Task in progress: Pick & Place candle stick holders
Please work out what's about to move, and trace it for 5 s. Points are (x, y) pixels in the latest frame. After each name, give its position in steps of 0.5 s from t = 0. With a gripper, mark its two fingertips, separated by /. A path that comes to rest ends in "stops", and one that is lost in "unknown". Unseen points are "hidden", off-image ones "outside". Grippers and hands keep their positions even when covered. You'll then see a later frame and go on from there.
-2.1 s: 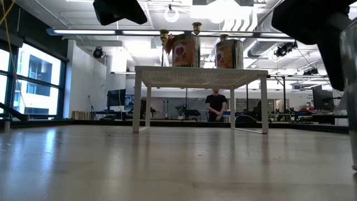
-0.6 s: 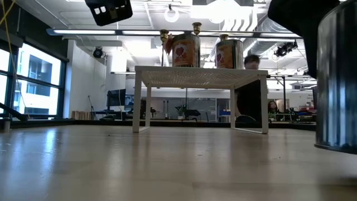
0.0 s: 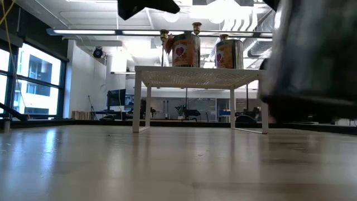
shiny silver can: (318, 51) (281, 10) (273, 3) (272, 4) (270, 4) (258, 3) (248, 3) (242, 2) (237, 2) (234, 2) (233, 2)
robot's left gripper: (178, 8)/outside (187, 8)/outside (188, 5)/outside (190, 17)/outside outside outside outside outside outside outside outside
robot's right gripper: outside/(282, 56) outside outside outside outside outside outside outside outside outside outside

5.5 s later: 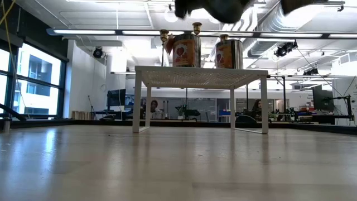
shiny silver can: (231, 2) (182, 0) (153, 4) (147, 14) (147, 24) (146, 33) (146, 42) (152, 48) (161, 51) (165, 51) (168, 51)
can with orange heart label: (186, 51) (186, 51) (186, 51) (186, 51) (186, 51) (186, 51) (186, 51) (189, 51) (194, 51) (196, 51) (198, 51)
robot's left gripper: outside outside outside (139, 14)/(164, 9) (134, 22)/(159, 19) (130, 31)/(155, 25) (131, 38)/(155, 31) (140, 51)/(164, 46) (151, 53)/(175, 50) (153, 57)/(177, 54) (155, 64)/(181, 61)

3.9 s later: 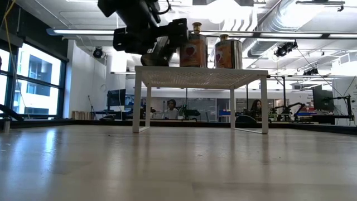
shiny silver can: (160, 51) (164, 51) (168, 51) (171, 51) stops
can with orange heart label: (194, 51) (195, 51) (197, 51) (199, 51) (200, 52) stops
robot's left gripper: (150, 52)/(174, 49) (152, 56)/(177, 53) (155, 61)/(180, 56) (155, 59)/(181, 56) (155, 44)/(182, 43) (161, 26)/(188, 25) outside outside outside outside outside

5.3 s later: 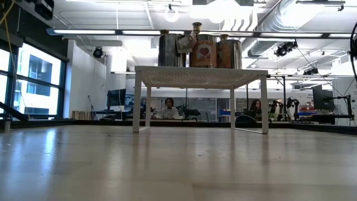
robot's left gripper: outside outside (39, 15)/(39, 15) (38, 17)/(38, 17) (71, 37)/(71, 37) (76, 38)/(76, 38) (78, 39)/(78, 39) (89, 52)/(89, 52) stops
robot's right gripper: outside outside outside (301, 34)/(301, 34) (279, 46)/(279, 46) (277, 37)/(277, 37) (284, 37)/(284, 37) (282, 44)/(282, 44) stops

